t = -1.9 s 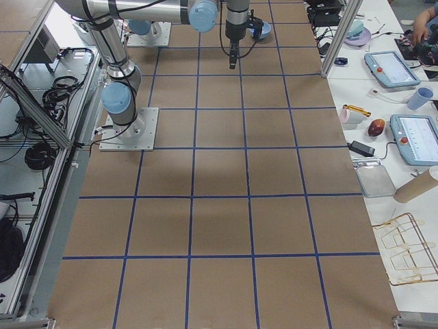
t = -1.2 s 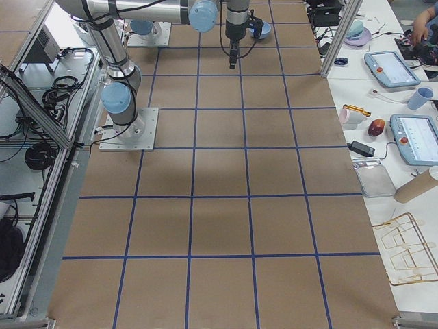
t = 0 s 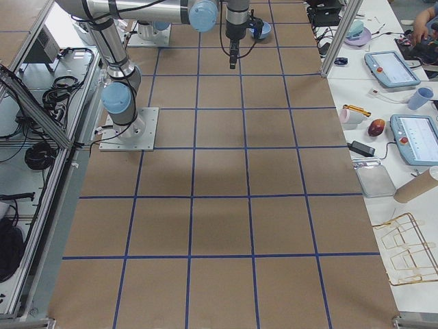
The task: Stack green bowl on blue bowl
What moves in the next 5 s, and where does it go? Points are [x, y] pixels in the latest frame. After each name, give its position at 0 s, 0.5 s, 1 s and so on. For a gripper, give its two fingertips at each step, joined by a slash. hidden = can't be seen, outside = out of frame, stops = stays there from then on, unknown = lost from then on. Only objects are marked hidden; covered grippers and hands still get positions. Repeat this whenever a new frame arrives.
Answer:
robot's left gripper: outside outside outside outside outside/[206, 2] [206, 1]/[205, 4] [206, 3]/[205, 5] [205, 5]/[205, 5] [205, 3]/[205, 4] outside outside

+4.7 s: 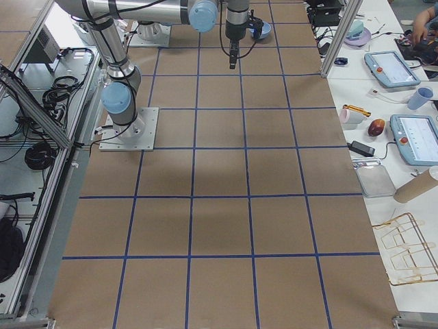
green bowl: hidden hidden hidden hidden [262, 6] [263, 9] [263, 14] [264, 17] [263, 20] [262, 23] [261, 26]
robot's left gripper: outside outside outside outside [252, 7]/[253, 7] [255, 13]/[255, 14] [255, 19]/[256, 19] [255, 20]/[255, 20] [254, 17]/[257, 18] [254, 9]/[258, 12] outside/[255, 3]

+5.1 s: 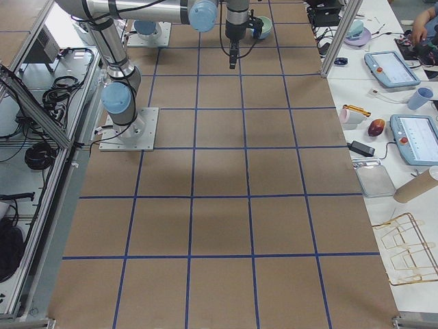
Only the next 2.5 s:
robot's left gripper: outside/[254, 2] outside outside stops

